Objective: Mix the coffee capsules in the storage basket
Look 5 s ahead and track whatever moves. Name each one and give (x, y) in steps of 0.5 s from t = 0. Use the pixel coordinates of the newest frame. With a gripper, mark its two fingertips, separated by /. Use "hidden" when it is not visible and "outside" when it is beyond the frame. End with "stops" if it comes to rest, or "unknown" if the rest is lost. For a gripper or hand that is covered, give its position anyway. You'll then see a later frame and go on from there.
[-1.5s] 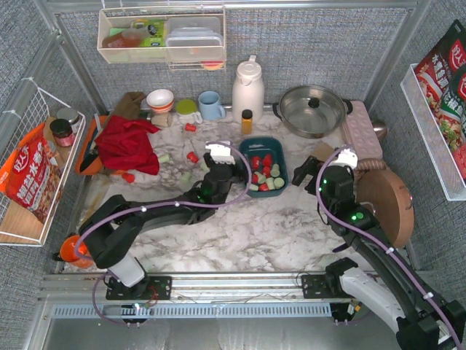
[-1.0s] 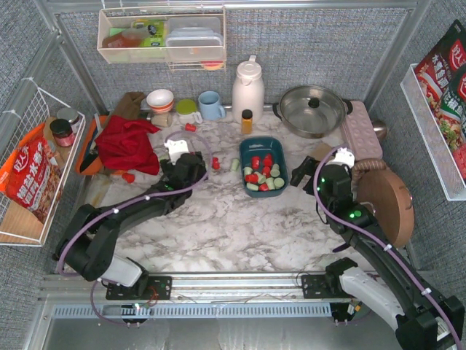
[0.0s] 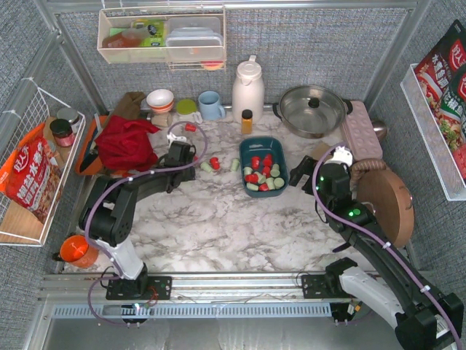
pale green coffee capsule: hidden hidden (217, 154) (227, 156) (238, 157) (247, 159) stops
robot's left gripper: (177, 175)/(192, 173) (182, 177)/(190, 177) (210, 157)/(217, 157) (252, 147)/(259, 148) (237, 148)/(259, 149) (204, 143)/(228, 140) (135, 180)/(158, 166) (114, 191)/(130, 174) (117, 184)/(131, 171) (123, 185)/(132, 175) (130, 184)/(137, 177)

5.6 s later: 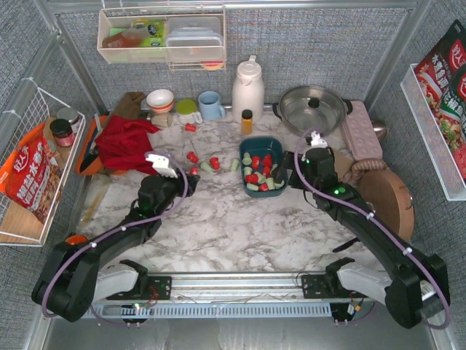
red coffee capsule: (194, 172) (234, 188) (244, 190) (249, 189) (251, 184) hidden (264, 164) stops
robot's left gripper: (190, 175)/(199, 175) (236, 186)/(243, 195) (249, 184)/(256, 194) (248, 180)/(257, 191) (231, 168)/(252, 184) (204, 159)/(229, 158) (195, 162)/(219, 158) (192, 167)/(212, 158) (198, 167)/(210, 159) (200, 168)/(210, 161) (199, 171)/(207, 166)
robot's right gripper: (273, 171)/(295, 175) (253, 182)/(269, 180) (249, 185)/(259, 182) (250, 184)/(253, 182) (261, 170)/(266, 170) (268, 154)/(273, 154) (266, 148)/(278, 146) (262, 147)/(277, 143) stops

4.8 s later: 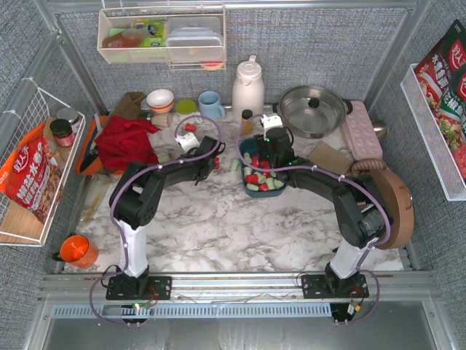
robot's left gripper: (200, 169)/(208, 163) (203, 166)/(212, 163) (221, 155)/(230, 155) (236, 146)/(244, 145) (243, 148)/(250, 147) (241, 150)/(253, 148) (218, 155)/(238, 147) (214, 168)/(230, 163) (225, 165)/(239, 164) (231, 164)/(237, 163) (231, 156)/(238, 156)
robot's right gripper: (261, 147)/(276, 143) (260, 144)/(275, 140) (252, 162)/(265, 158) (244, 166)/(256, 161) (242, 161)/(253, 156) (246, 156)/(249, 155) (258, 158)/(263, 158) (260, 159)/(270, 160) stops

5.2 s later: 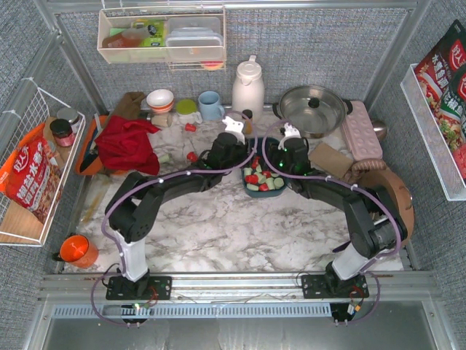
red coffee capsule: hidden hidden hidden hidden hidden hidden (238, 165) (239, 165) (255, 158) (270, 159) (270, 159)
robot's left gripper: (247, 152)/(255, 154) (227, 154)/(249, 154) (205, 159)/(224, 153) (208, 161)/(220, 156) (213, 164)/(220, 162) (233, 168)/(241, 171) (236, 160)/(244, 165) (236, 155)/(246, 161) (224, 157)/(244, 167) (202, 145)/(225, 145) (188, 152)/(209, 148)
robot's right gripper: (260, 159)/(270, 159) (261, 159)/(272, 159) (261, 159)/(271, 159) (260, 159)/(271, 160) (259, 158)/(270, 159) (245, 152)/(255, 152) (234, 158)/(242, 157) (233, 161)/(239, 159) (252, 162)/(260, 161) (259, 145)/(267, 144) (253, 147)/(266, 146)

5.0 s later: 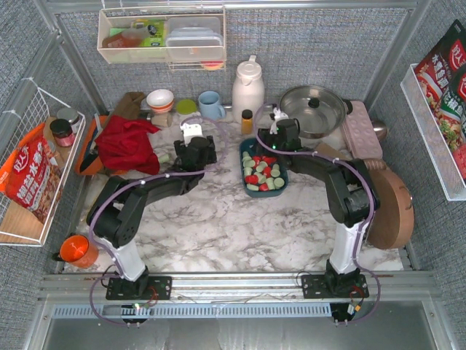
red coffee capsule: hidden hidden hidden hidden (220, 165) (228, 160) (244, 156) hidden hidden (259, 153) (259, 151)
robot's left gripper: (187, 153)/(209, 149) (184, 158)/(202, 153) (187, 159)/(198, 155) (200, 162)/(206, 162) (221, 163)/(227, 167) (222, 157)/(232, 164) (202, 153)/(222, 159) (189, 150)/(212, 148) (181, 159)/(205, 156) (175, 161)/(198, 155) (157, 155)/(180, 148)
robot's right gripper: (253, 147)/(266, 147) (254, 141)/(268, 140) (253, 142)/(266, 141) (246, 138)/(259, 136) (224, 156)/(234, 151) (224, 161)/(227, 159) (247, 152)/(254, 150) (257, 149)/(265, 147) (251, 150)/(266, 145) (250, 142)/(272, 133) (271, 139)/(297, 138)

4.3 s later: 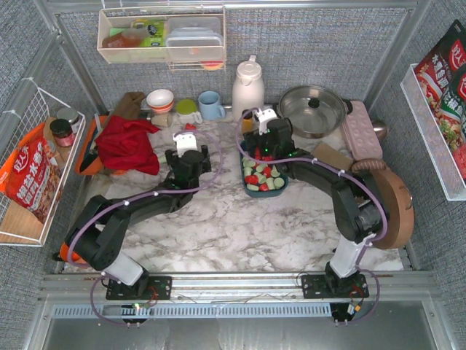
pale green coffee capsule: (164, 158) (164, 158) (164, 158) (164, 158) (164, 158) (165, 158) hidden hidden (232, 182) hidden hidden
robot's left gripper: (179, 160)/(202, 155) (165, 158)/(188, 151) (148, 151)/(169, 145) (156, 159)/(174, 155) (158, 160)/(173, 156) (160, 159)/(173, 156) (157, 149)/(169, 146) (192, 149)/(202, 153) (226, 169)/(232, 182) (236, 175)/(241, 188) (239, 176)/(243, 190)
robot's right gripper: (248, 146)/(270, 137) (261, 137)/(287, 131) (268, 167)/(293, 166) (257, 172)/(280, 168) (250, 178)/(273, 172) (247, 180)/(270, 173) (246, 180)/(269, 173) (247, 178)/(270, 171) (245, 171)/(267, 164) (229, 183)/(243, 175) (229, 184)/(241, 178)

